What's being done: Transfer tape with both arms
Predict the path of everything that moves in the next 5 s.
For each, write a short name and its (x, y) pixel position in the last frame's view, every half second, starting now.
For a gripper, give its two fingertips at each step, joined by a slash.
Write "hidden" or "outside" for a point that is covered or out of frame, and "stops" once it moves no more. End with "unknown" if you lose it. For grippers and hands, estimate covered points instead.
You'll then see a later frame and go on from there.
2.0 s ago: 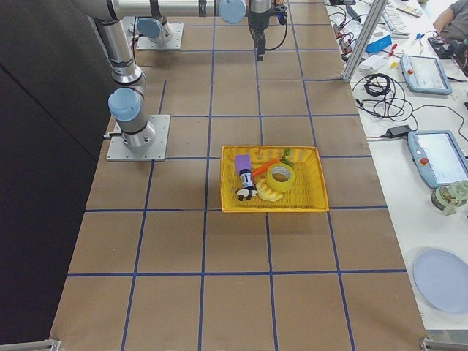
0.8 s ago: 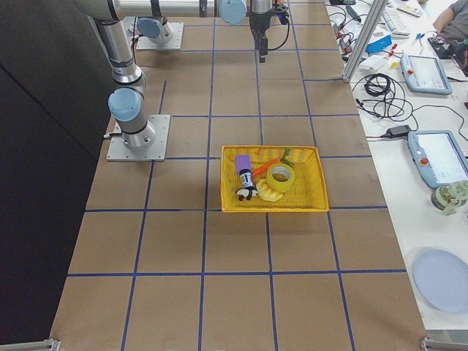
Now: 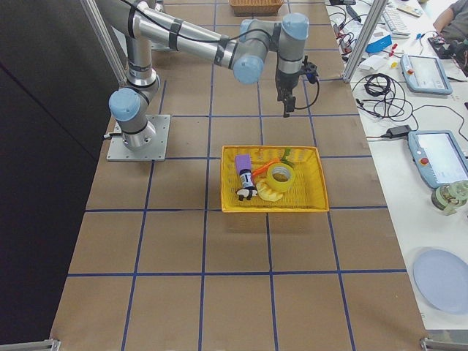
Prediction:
yellow tape roll: (280, 177) (280, 177) (280, 177) (280, 178) (280, 181) (281, 174) (283, 162) (280, 116) (267, 85) (262, 85) (257, 84)
right gripper: (287, 117)/(285, 111) (290, 151)/(288, 145) (286, 166)/(283, 159) (282, 174)/(280, 168) (279, 173)/(279, 169) (281, 165)/(280, 161) (282, 154)/(281, 149) (278, 107)/(278, 103) (266, 77)/(266, 73) (270, 73)/(269, 69) (274, 69)/(273, 65)

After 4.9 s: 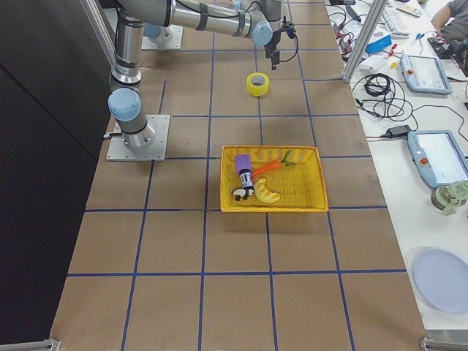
right gripper: (274, 69)/(273, 65) (273, 66)/(272, 61) (272, 62)/(271, 57) (271, 59)/(271, 55) (272, 62)/(271, 58) (262, 61)/(262, 57) (257, 59)/(256, 54) stops

